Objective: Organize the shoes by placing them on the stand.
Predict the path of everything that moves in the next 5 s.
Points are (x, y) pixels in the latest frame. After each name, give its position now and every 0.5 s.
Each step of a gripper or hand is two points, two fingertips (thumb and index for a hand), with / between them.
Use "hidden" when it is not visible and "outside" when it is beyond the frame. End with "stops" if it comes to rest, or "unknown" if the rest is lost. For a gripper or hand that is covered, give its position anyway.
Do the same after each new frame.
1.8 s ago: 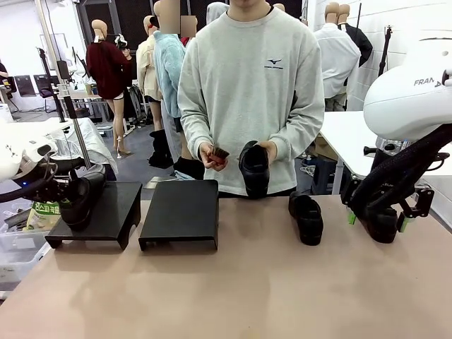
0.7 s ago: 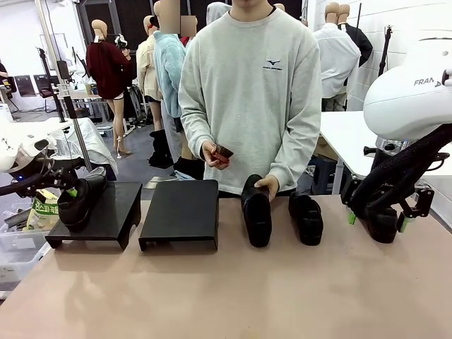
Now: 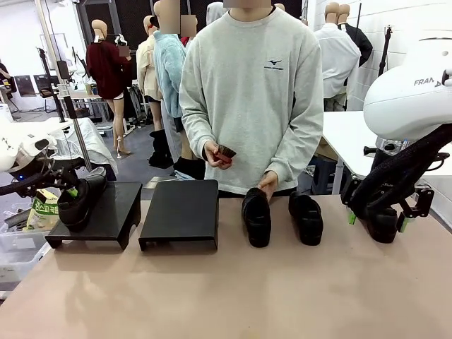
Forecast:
wooden shoe brush: (225, 154) (228, 154) (230, 153) (232, 153) stops
hand on the left: (217, 151)/(231, 163) (219, 151)/(233, 163) (222, 152)/(236, 164) (223, 151)/(237, 163) stops
hand on the right: (258, 186)/(263, 203) (260, 185)/(264, 199) (262, 184)/(265, 196) (277, 190)/(282, 201) (291, 196)/(299, 206) (290, 196)/(299, 207) (291, 195)/(298, 206) (290, 180)/(297, 185) (285, 196)/(315, 203) (286, 207)/(318, 211) (286, 205)/(315, 209)
robot's left gripper: (74, 195)/(46, 200) (71, 177)/(42, 182) (87, 201)/(60, 203) (80, 250)/(54, 250) (79, 245)/(53, 245) stops
robot's right gripper: (397, 230)/(352, 222) (397, 230)/(352, 222) (397, 230)/(352, 222) (402, 225)/(357, 218) (397, 208)/(359, 202) (392, 205)/(356, 199) (384, 205)/(351, 200) (377, 208)/(346, 203) (377, 217)/(347, 212) (368, 216)/(352, 214) (362, 216)/(360, 216)

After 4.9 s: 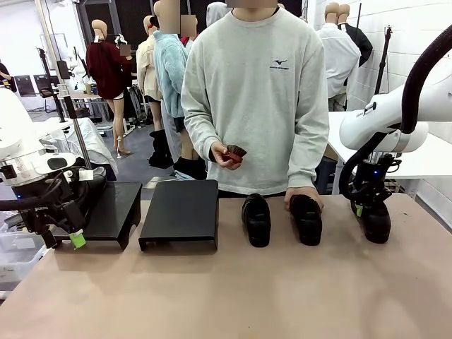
black leather strap shoe: (371, 215) (374, 215) (393, 188) (389, 215) (390, 213) (362, 242) (318, 267) (290, 276) (275, 285) (266, 291) (262, 293)
black loafer: (306, 218) (303, 211) (289, 177) (270, 124) (268, 119) (265, 122) (263, 119) hidden (264, 120) stops
wooden shoe brush: (234, 153) (234, 153) (234, 154) (234, 156) (234, 157) (232, 157) (233, 155) (232, 151) (232, 110) (258, 96) (260, 96)
hand on the left: (226, 151)/(240, 165) (226, 150)/(240, 164) (226, 151)/(240, 165) (227, 153)/(240, 167) (225, 153)/(239, 167) (223, 154)/(237, 168) (225, 153)/(238, 166) (225, 148)/(237, 161) (227, 107)/(236, 117) (251, 95)/(266, 95) (251, 94)/(266, 93)
hand on the right: (287, 208)/(317, 211) (284, 191)/(308, 202) (285, 155)/(296, 172) (282, 115)/(273, 137) (280, 112)/(270, 133) (278, 114)/(268, 136) outside outside outside (279, 118)/(268, 134) (277, 117)/(267, 134)
robot's right gripper: (362, 216)/(360, 216) (365, 214)/(364, 214) (382, 184)/(381, 183) (376, 208)/(374, 208) (376, 207)/(374, 207) (350, 232)/(348, 232) (306, 259)/(304, 259) (275, 272)/(273, 272) (260, 285)/(259, 285) (252, 290)/(250, 290) (251, 289)/(234, 288)

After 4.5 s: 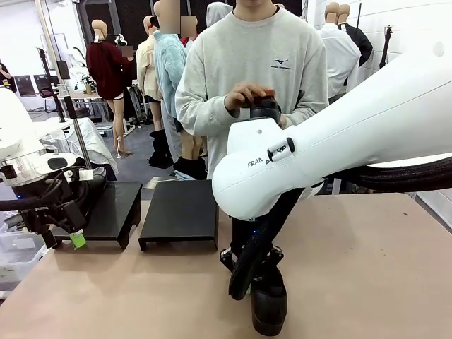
wooden shoe brush: (258, 96) (260, 96) (260, 94) (258, 93) (258, 103) (243, 104) (241, 107) (250, 112) (239, 113) (243, 111) (234, 108)
hand on the left: (251, 95)/(266, 95) (251, 94)/(266, 93) (250, 92)/(266, 89) (250, 92)/(268, 86) (250, 98)/(267, 100) (237, 91)/(250, 105) (235, 91)/(245, 108) (245, 98)/(251, 107) (235, 92)/(239, 108) (239, 96)/(245, 106) (230, 90)/(235, 106)
hand on the right: (279, 118)/(268, 134) (277, 117)/(267, 134) (276, 117)/(266, 134) outside outside outside (280, 115)/(252, 127) (282, 115)/(254, 129) (275, 113)/(254, 130) (279, 117)/(249, 128) (276, 115)/(247, 127)
robot's left gripper: (79, 246)/(53, 245) (79, 246)/(53, 245) (79, 246)/(53, 245) (79, 246)/(53, 245) (79, 246)/(53, 245) (79, 246)/(53, 245) (79, 246)/(53, 245) (79, 246)/(53, 246) (129, 262)/(104, 267) (161, 273)/(130, 283) (202, 282)/(167, 285)
robot's right gripper: (252, 290)/(250, 290) (251, 289)/(234, 288) (256, 278)/(220, 272) (259, 272)/(220, 266) (259, 273)/(220, 267) (262, 263)/(222, 257) (341, 210)/(300, 204) (400, 234)/(356, 227) stops

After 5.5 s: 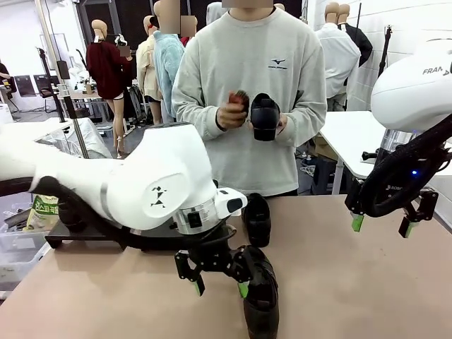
black leather strap shoe: (259, 294) (259, 294) (259, 294) (259, 294) (259, 294) (261, 295) (258, 290) (219, 258) (179, 231) (160, 212) (130, 182)
black loafer: (265, 117) (260, 118) (258, 116) (261, 119) (258, 117) (260, 121) (257, 121) (264, 120) (261, 115) (259, 111) (260, 108)
wooden shoe brush: (239, 107) (259, 94) (274, 104) (267, 101) (270, 107) (268, 96) (267, 106) (258, 80) (248, 82) (247, 112) (243, 135)
hand on the left: (232, 93)/(244, 107) (252, 86)/(266, 88) (267, 96)/(283, 98) (262, 93)/(274, 99) (265, 96)/(280, 100) (262, 89)/(276, 95) (260, 95)/(275, 99) (251, 77)/(266, 79) (242, 72)/(251, 81) (245, 100)/(250, 111) (242, 124)/(247, 137)
robot's left gripper: (244, 295)/(204, 293) (256, 280)/(217, 282) (257, 286)/(218, 287) (260, 298)/(224, 297) (252, 299)/(235, 299) (247, 299)/(245, 299) (252, 296)/(250, 296) (197, 258)/(196, 258) (163, 231)/(162, 231) (142, 216)/(141, 216) (106, 186)/(105, 186)

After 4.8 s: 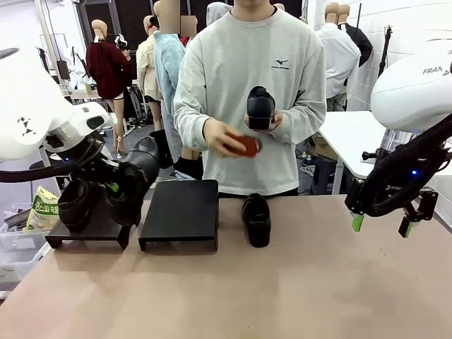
black leather strap shoe: (132, 182) (127, 183) (122, 185) (118, 188) (116, 190) (115, 193) (114, 198) stops
black loafer: (261, 108) (260, 108) (258, 109) (258, 105) (256, 105) (256, 106) (258, 107) (255, 108) (252, 108) (257, 111) (266, 117)
wooden shoe brush: (242, 145) (245, 119) (247, 93) (245, 115) (251, 144) (258, 132) (237, 136) (243, 136) (251, 141) (242, 145) (233, 142)
hand on the left: (242, 135)/(246, 149) (242, 109)/(248, 119) (242, 83)/(250, 90) (242, 105)/(248, 115) (246, 141)/(258, 152) (250, 134)/(267, 141) (229, 134)/(246, 143) (234, 134)/(252, 142) (241, 139)/(259, 148) (232, 142)/(250, 153) (223, 142)/(242, 150)
hand on the right: (275, 113)/(246, 119) (274, 113)/(245, 119) (273, 112)/(245, 120) (273, 112)/(246, 121) (272, 111)/(249, 123) (272, 111)/(248, 123) (273, 111)/(247, 120) (271, 112)/(246, 122) (269, 112)/(246, 125) (274, 114)/(249, 127) (282, 119)/(254, 131)
robot's left gripper: (114, 189)/(113, 189) (107, 188)/(105, 188) (107, 198)/(106, 198) (101, 194)/(100, 194) (103, 197)/(102, 198) (98, 199)/(97, 199) (99, 202)/(98, 202) (105, 198)/(90, 199) (110, 185)/(81, 186) stops

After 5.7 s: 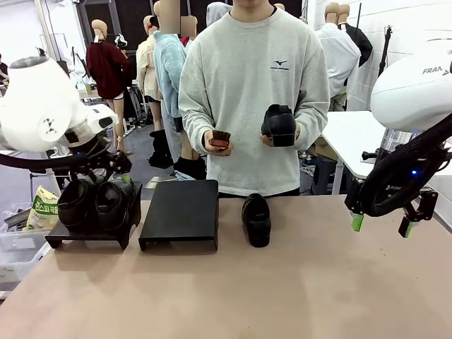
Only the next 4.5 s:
black loafer: (279, 125) (281, 127) (284, 130) (290, 157) (292, 205) (293, 213) (293, 215) stops
wooden shoe brush: (220, 139) (222, 136) (224, 133) (225, 132) (222, 131) stops
hand on the left: (210, 141)/(231, 146) (212, 137)/(233, 144) (214, 133)/(234, 141) (215, 132)/(235, 141) (213, 131)/(232, 139) (213, 131)/(233, 139) (214, 131)/(234, 139) stops
hand on the right: (295, 125)/(261, 137) (297, 125)/(263, 136) (299, 125)/(266, 135) (293, 137)/(285, 155) (289, 184)/(303, 203) (290, 192)/(305, 212) (290, 193)/(306, 212) (290, 194)/(308, 206) outside outside
robot's left gripper: (124, 181)/(95, 181) (120, 194)/(89, 192) (119, 214)/(88, 210) (145, 215)/(115, 213) (150, 211)/(121, 210) stops
robot's right gripper: (401, 235)/(356, 229) (401, 235)/(356, 229) (401, 235)/(356, 229) (401, 235)/(356, 229) (401, 235)/(356, 229) (401, 235)/(356, 229) (401, 235)/(356, 229) (401, 235)/(356, 229) (401, 236)/(356, 229) (392, 241)/(349, 235)

